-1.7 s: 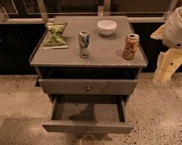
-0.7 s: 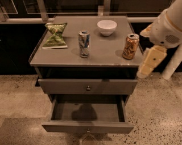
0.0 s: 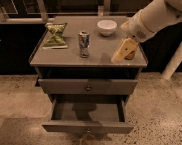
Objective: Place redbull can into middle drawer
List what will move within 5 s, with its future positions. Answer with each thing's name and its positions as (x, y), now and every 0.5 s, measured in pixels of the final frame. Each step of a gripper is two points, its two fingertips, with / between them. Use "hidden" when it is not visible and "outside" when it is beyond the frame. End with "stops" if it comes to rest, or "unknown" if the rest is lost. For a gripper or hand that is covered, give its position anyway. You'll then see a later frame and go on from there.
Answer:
robot gripper with cream fingers: (114, 62)/(121, 27) (103, 55)/(111, 22) (101, 54)/(111, 24) (95, 54)/(105, 27) (90, 54)/(100, 30) (85, 53)/(96, 31) (81, 53)/(92, 32) (78, 53)/(88, 33) (76, 52)/(85, 34) (78, 48)/(83, 40) (80, 47)/(84, 40)

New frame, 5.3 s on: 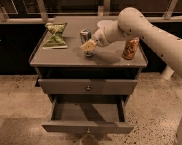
silver and blue Red Bull can: (87, 43) (88, 50) (88, 58) (91, 65) (97, 71) (100, 83) (99, 99) (101, 98) (101, 99) (100, 102) (98, 104)
robot gripper with cream fingers: (82, 48)/(85, 41) (81, 55)/(87, 47) (80, 63)/(88, 53) (82, 69)/(91, 60) (88, 75)/(99, 66) (90, 86)/(102, 80) (90, 102)/(102, 96) (93, 100)/(105, 96) (93, 101)/(104, 97) (92, 103)/(103, 99) (91, 105)/(101, 101)

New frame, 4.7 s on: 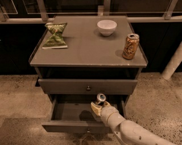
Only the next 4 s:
silver and blue Red Bull can: (100, 102) (97, 104) (96, 106) (94, 107) (93, 108) (92, 109) (92, 109) (93, 109) (96, 109)
robot gripper with cream fingers: (92, 104)/(102, 100) (90, 106)/(100, 102) (90, 108)/(100, 104) (88, 110)/(97, 105) (87, 111)/(96, 107) (86, 112)/(95, 108) (86, 112)/(95, 108) (84, 113)/(97, 108) (79, 116)/(104, 108)

